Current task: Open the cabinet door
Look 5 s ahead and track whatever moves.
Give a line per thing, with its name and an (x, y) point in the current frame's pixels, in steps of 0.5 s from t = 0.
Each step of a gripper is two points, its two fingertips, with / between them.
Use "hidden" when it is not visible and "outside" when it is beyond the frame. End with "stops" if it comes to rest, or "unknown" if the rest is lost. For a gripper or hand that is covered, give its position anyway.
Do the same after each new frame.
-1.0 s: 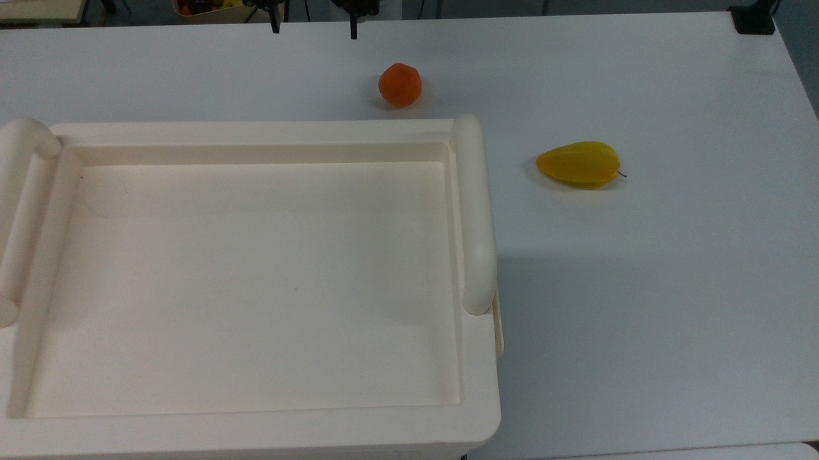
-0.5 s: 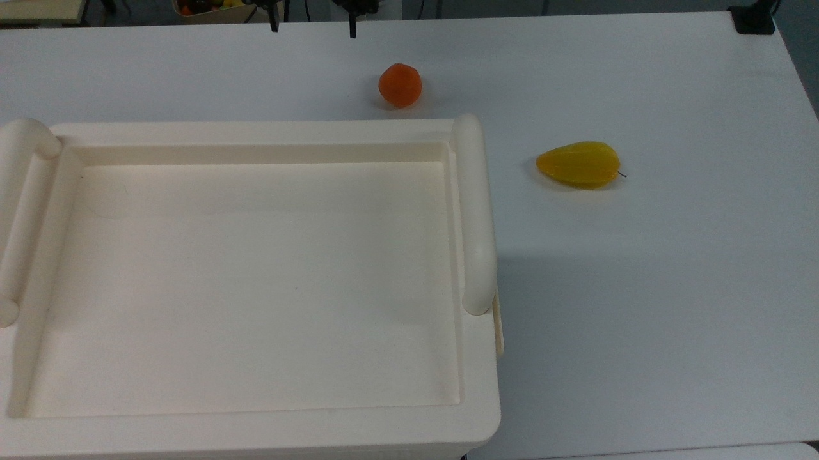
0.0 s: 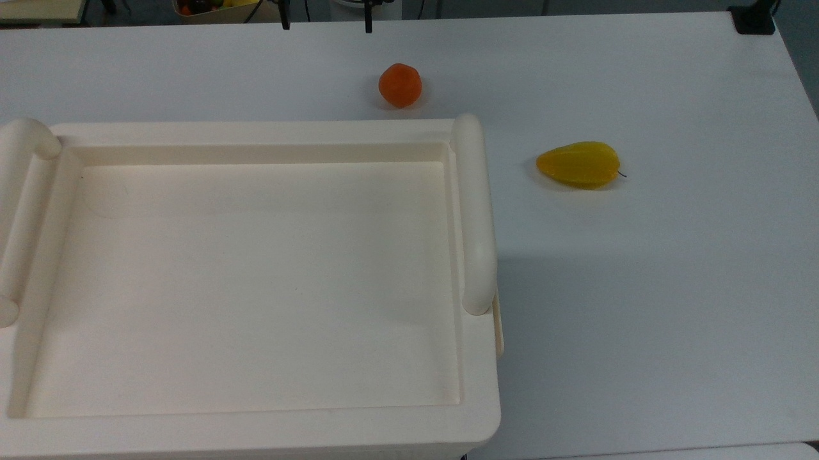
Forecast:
gripper: (294, 27)/(368, 30) (330, 102)/(408, 100) (352, 151)/(433, 147) (362, 173)/(422, 171) (385, 179)/(432, 177) (396, 182)/(431, 181) (397, 184)/(412, 184) (396, 179)/(410, 179) (393, 159)/(407, 159) (353, 114)/(410, 117) (329, 39)/(409, 46)

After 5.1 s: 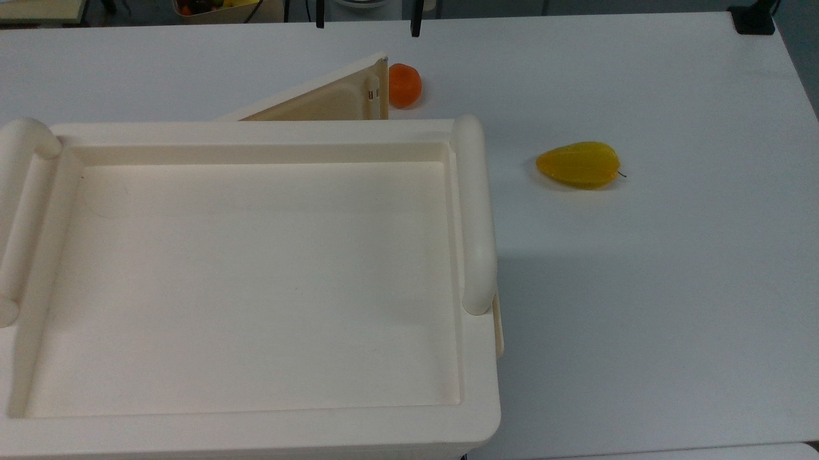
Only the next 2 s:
cream cabinet door: (274, 137) (269, 131) (262, 125) (234, 112) (189, 95)
gripper: (326, 27)/(411, 34) (348, 42)/(439, 45) (362, 81)/(447, 82) (321, 54)/(402, 60) (301, 23)/(378, 29)

